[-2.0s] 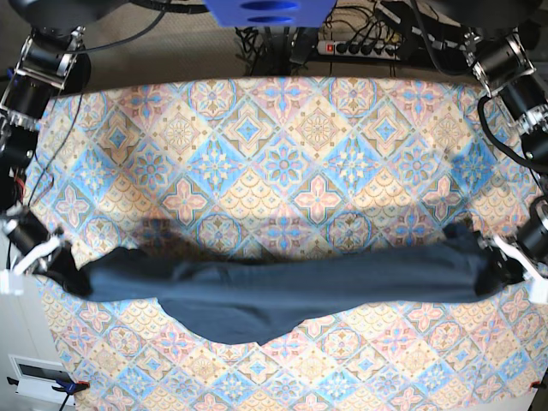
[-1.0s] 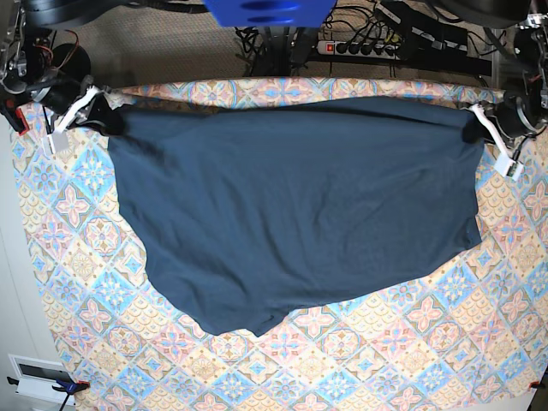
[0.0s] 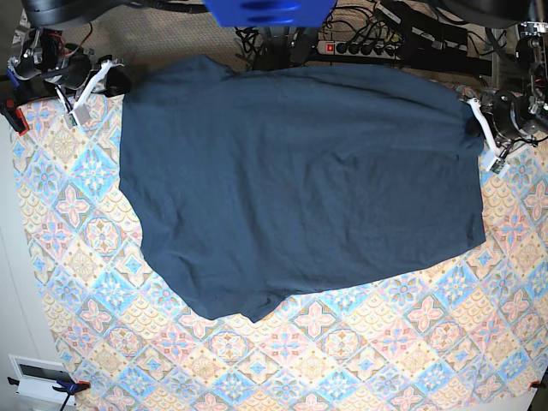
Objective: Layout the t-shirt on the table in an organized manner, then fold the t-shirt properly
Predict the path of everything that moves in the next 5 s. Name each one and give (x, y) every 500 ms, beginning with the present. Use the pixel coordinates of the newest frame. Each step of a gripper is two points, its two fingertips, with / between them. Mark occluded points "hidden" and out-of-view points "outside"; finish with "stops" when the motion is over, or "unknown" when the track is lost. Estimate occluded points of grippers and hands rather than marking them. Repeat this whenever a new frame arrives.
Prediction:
dark blue t-shirt: (290, 180) (293, 180) (295, 180) (295, 180) (295, 180) (295, 180) (295, 180) (295, 180) (295, 180) (295, 181) (307, 195)
robot's left gripper: (477, 144)/(472, 141) (540, 162)/(525, 161) (531, 208)/(522, 215) (482, 240)/(471, 246) (499, 245)/(490, 253) (470, 251)/(462, 261) (445, 335)/(445, 336) (492, 300)/(486, 306) (477, 248)/(466, 257) (454, 256)/(453, 257) (450, 322)/(449, 323)
robot's right gripper: (112, 98)/(106, 99) (115, 138)/(109, 139) (141, 169)/(134, 171) (142, 170)/(136, 172) (142, 170)/(136, 172) (142, 171)/(135, 172) (124, 172)/(117, 173) (127, 163)/(120, 164) stops

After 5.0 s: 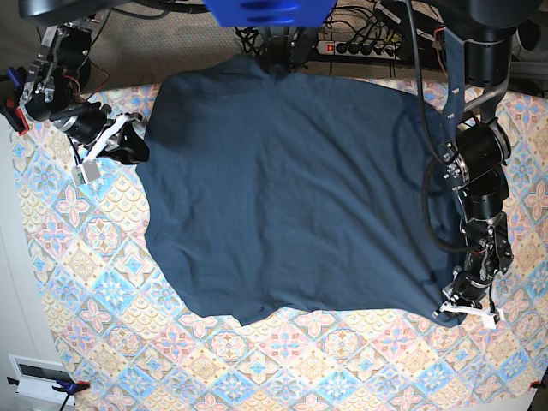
robot's left gripper: (450, 322)/(449, 323) (496, 288)/(482, 297) (524, 203)/(508, 209) (482, 190)/(481, 190) (513, 240)/(513, 240) (496, 226)/(490, 229) (526, 179)/(517, 183) (493, 174)/(483, 176) (496, 184)/(484, 187) (484, 190)/(472, 192) (460, 200)/(457, 200)
robot's right gripper: (130, 165)/(123, 166) (132, 164)/(125, 166) (134, 158)/(127, 159) (143, 162)/(137, 164) (146, 162)/(140, 164) stops

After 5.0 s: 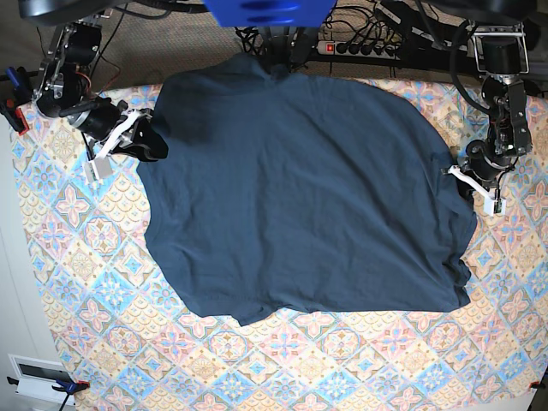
dark blue t-shirt: (304, 196) (308, 195) (313, 190) stops
robot's left gripper: (460, 200)/(457, 200) (505, 179)/(505, 179) (507, 134)/(506, 134) (516, 133)/(506, 134) (512, 132)/(502, 134) (513, 133)/(503, 134) (514, 139)/(504, 141) (514, 132)/(511, 133) (520, 124)/(509, 125) (530, 121)/(515, 126) (504, 133)/(489, 138)
robot's right gripper: (148, 162)/(142, 164) (148, 162)/(142, 164) (149, 160)/(142, 162) (146, 119)/(139, 120) (151, 103)/(139, 105) (159, 92)/(147, 93) (170, 88)/(158, 90) (164, 104)/(163, 104) (159, 107)/(158, 107) stops

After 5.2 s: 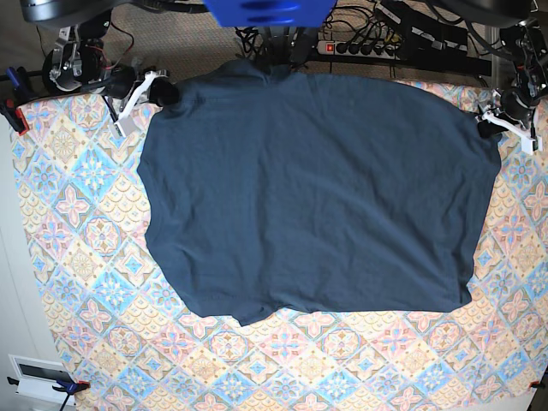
dark blue t-shirt: (314, 189) (327, 186) (327, 188) (317, 204) (315, 215) (314, 222) (312, 225) stops
robot's left gripper: (499, 135)/(485, 140) (508, 117)/(507, 117) (524, 136)/(523, 136) (520, 190)/(519, 191) (507, 213)/(507, 213) (491, 218)/(490, 219) (473, 241)/(470, 243) (508, 200)/(498, 206) (482, 173)/(473, 181) (470, 166)/(462, 173) (469, 178)/(463, 186)
robot's right gripper: (160, 107)/(160, 108) (163, 109)/(162, 109) (165, 112)/(164, 112) (160, 161)/(160, 161) (144, 173)/(143, 172) (131, 191)/(130, 191) (151, 212)/(148, 211) (150, 192)/(144, 192) (152, 187)/(146, 188) stops

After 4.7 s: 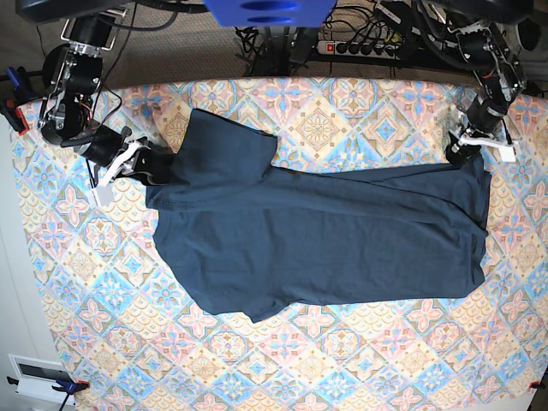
robot's left gripper: (466, 164)/(458, 171) (478, 185)/(471, 193) (484, 195)/(482, 197) (492, 188)/(492, 188) (495, 185)/(494, 186) (495, 185)/(495, 186) (494, 185)/(494, 186) (494, 185)/(494, 186) (494, 186)/(494, 186) (491, 183)/(490, 184) (490, 166)/(489, 167)
robot's right gripper: (153, 188)/(147, 188) (153, 188)/(147, 188) (156, 157)/(150, 157) (155, 173)/(145, 173) (158, 154)/(149, 152) (156, 178)/(147, 176) (157, 179)/(147, 177) (136, 188)/(126, 184) (159, 182)/(149, 180) (150, 180)/(149, 180) (136, 152)/(135, 152)

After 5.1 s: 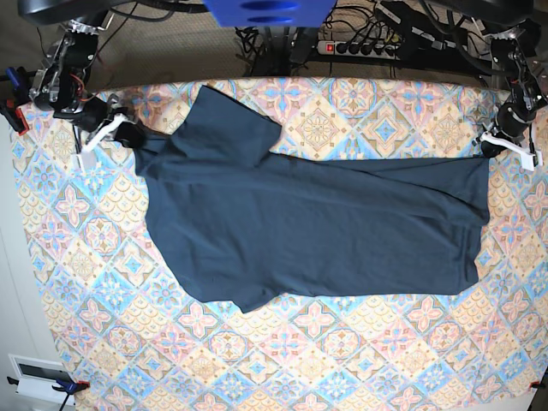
dark blue t-shirt: (307, 215) (300, 199) (301, 189) (300, 188) (300, 188) (300, 188) (300, 188) (300, 187) (304, 196) (307, 204) (308, 205)
robot's left gripper: (492, 164)/(491, 164) (497, 160)/(496, 160) (509, 137)/(509, 137) (516, 134)/(515, 134) (507, 146)/(505, 147) (503, 150)/(501, 151) (503, 151)/(501, 152) (504, 156)/(502, 157) (504, 156)/(502, 157) (504, 155)/(501, 156) (505, 168)/(503, 169)
robot's right gripper: (129, 150)/(128, 150) (119, 137)/(118, 137) (119, 130)/(119, 130) (120, 130)/(118, 129) (118, 129)/(105, 129) (154, 106)/(141, 108) (159, 102)/(148, 102) (165, 100)/(165, 100) (161, 148)/(161, 148) (155, 205)/(155, 205) (155, 206)/(147, 206)

